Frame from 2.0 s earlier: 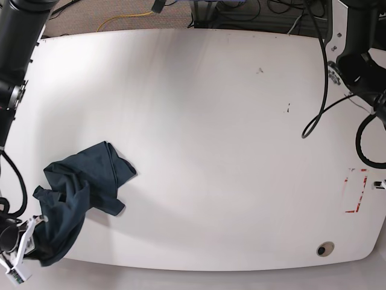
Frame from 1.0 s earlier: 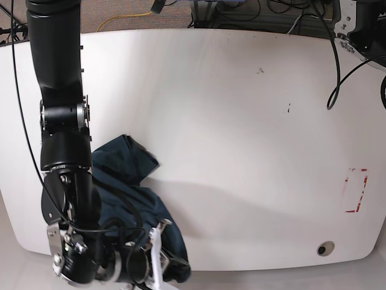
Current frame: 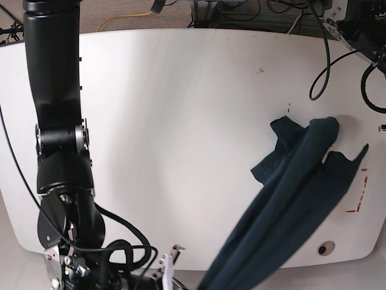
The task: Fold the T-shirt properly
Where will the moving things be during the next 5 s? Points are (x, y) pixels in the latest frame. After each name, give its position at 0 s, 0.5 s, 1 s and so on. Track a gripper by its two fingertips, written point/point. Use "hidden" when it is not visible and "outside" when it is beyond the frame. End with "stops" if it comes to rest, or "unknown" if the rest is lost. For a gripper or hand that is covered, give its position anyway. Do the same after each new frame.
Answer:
dark blue T-shirt: (294, 199) (250, 188) (207, 176) (188, 171) (186, 171) (187, 170) (191, 174) (201, 195) (224, 225) (202, 195) (216, 155)
robot's left gripper: outside (363, 139)/(362, 139) (313, 138)/(297, 131) (266, 140)/(248, 130) (244, 144)/(227, 139) (235, 147)/(227, 146) (263, 161)/(261, 160) (298, 218)/(297, 218) (339, 271)/(338, 271) (321, 211)/(319, 211) (304, 130)/(303, 130)
robot's right gripper: outside (135, 261)/(134, 263) (123, 221)/(121, 222) (111, 206)/(109, 207) (103, 199)/(101, 200) (96, 199)/(94, 200) (80, 202)/(78, 203) (73, 249)/(71, 250) (63, 275)/(61, 276) (72, 207)/(70, 208) (79, 161)/(77, 161)

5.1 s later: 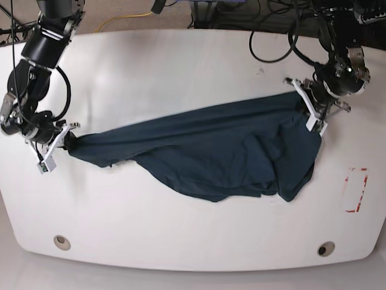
dark blue T-shirt: (218, 147) (209, 130) (199, 123) (199, 123) (199, 123) (199, 123) (202, 126) (206, 128) (211, 132) (205, 211) (214, 192)
robot's left gripper: (301, 118)/(300, 118) (295, 96)/(289, 93) (322, 114)/(303, 106) (340, 146)/(321, 143) (321, 151)/(305, 149) (308, 147)/(292, 146) (307, 146)/(307, 146) (326, 151)/(325, 151) (333, 168)/(332, 168) (365, 246)/(364, 246) (356, 211)/(355, 211)
robot's right gripper: (75, 151)/(74, 152) (69, 118)/(67, 119) (68, 118)/(66, 118) (75, 119)/(74, 119) (68, 119)/(66, 120) (65, 120)/(63, 120) (50, 123)/(49, 123) (45, 114)/(44, 114) (49, 141)/(48, 141) (30, 223)/(28, 223) (33, 196)/(31, 196)

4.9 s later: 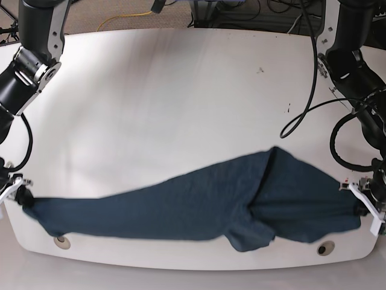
dark blue T-shirt: (217, 203) (202, 149) (202, 138) (202, 138) (202, 138) (202, 138) (202, 138) (202, 138) (202, 149) (181, 173) (184, 206)
robot's left gripper: (361, 225)/(361, 225) (337, 162)/(336, 161) (339, 131)/(339, 131) (340, 131)/(339, 131) (339, 128)/(339, 128) (339, 127)/(338, 127) (339, 128)/(338, 127) (339, 128)/(338, 127) (341, 139)/(340, 139) (347, 202)/(347, 202) (362, 247)/(362, 247)
robot's right gripper: (23, 214)/(22, 214) (59, 139)/(57, 139) (70, 106)/(56, 105) (77, 126)/(51, 129) (123, 161)/(99, 169) (154, 171)/(133, 179) (166, 171)/(145, 177) (168, 170)/(166, 171) (130, 191)/(129, 192) (86, 241)/(84, 241) outside

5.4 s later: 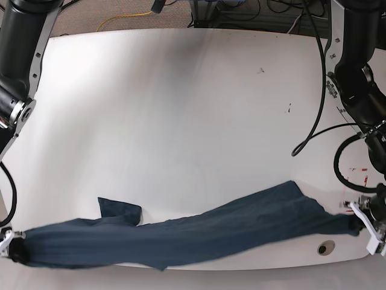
dark blue T-shirt: (187, 233) (189, 178) (192, 138) (193, 130) (193, 126) stops
robot's left gripper: (355, 232)/(354, 232) (332, 151)/(332, 151) (325, 104)/(325, 104) (330, 101)/(321, 98) (342, 129)/(325, 122) (347, 174)/(329, 169) (346, 176)/(328, 172) (340, 178)/(323, 176) (331, 182)/(310, 188) (303, 180)/(283, 186) (293, 182)/(276, 186)
robot's right gripper: (24, 264)/(22, 264) (44, 184)/(43, 184) (57, 117)/(56, 117) (62, 94)/(50, 94) (57, 115)/(37, 115) (77, 152)/(61, 149) (75, 153)/(57, 149) (90, 160)/(74, 154) (88, 154)/(86, 153) stops

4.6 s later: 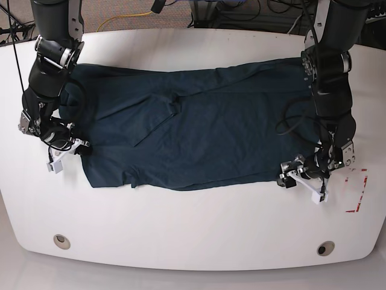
dark blue T-shirt: (193, 126) (193, 126) (195, 124) (203, 142) (205, 182) (196, 239) (196, 255) (196, 234) (199, 189) (192, 159) (191, 145)
robot's left gripper: (302, 182)/(282, 187) (289, 182)/(281, 183) (298, 191)/(297, 192) (325, 213)/(324, 214) (346, 241)/(345, 241) outside outside outside/(385, 271) (365, 204)/(364, 204) (347, 131)/(346, 131) (346, 117)/(345, 117)
robot's right gripper: (88, 153)/(87, 153) (88, 153)/(87, 153) (84, 153)/(83, 153) (70, 178)/(69, 178) (56, 224)/(55, 224) outside outside (38, 257)/(37, 258) (48, 199)/(47, 199) (56, 137)/(56, 137) (65, 105)/(65, 105)

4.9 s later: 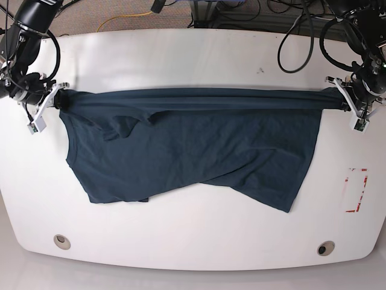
dark blue T-shirt: (192, 145) (187, 144) (187, 144) (187, 144) (187, 144) (187, 144) (188, 134) (189, 122) (190, 113) stops
robot's left gripper: (346, 113)/(345, 113) (329, 136)/(328, 136) (321, 145)/(316, 142) (334, 163)/(315, 151) (322, 133)/(304, 119) (322, 127)/(302, 117) (321, 115)/(302, 109) (324, 92)/(305, 83) (329, 91)/(309, 79) (334, 111)/(313, 100) (334, 111)/(313, 100)
robot's right gripper: (64, 108)/(64, 108) (62, 101)/(61, 101) (61, 112)/(57, 113) (54, 117)/(30, 122) (67, 101)/(42, 105) (79, 101)/(57, 101) (71, 98)/(68, 98) (67, 77)/(63, 77) (73, 87)/(52, 95) (113, 110)/(92, 120) (113, 112)/(99, 117)

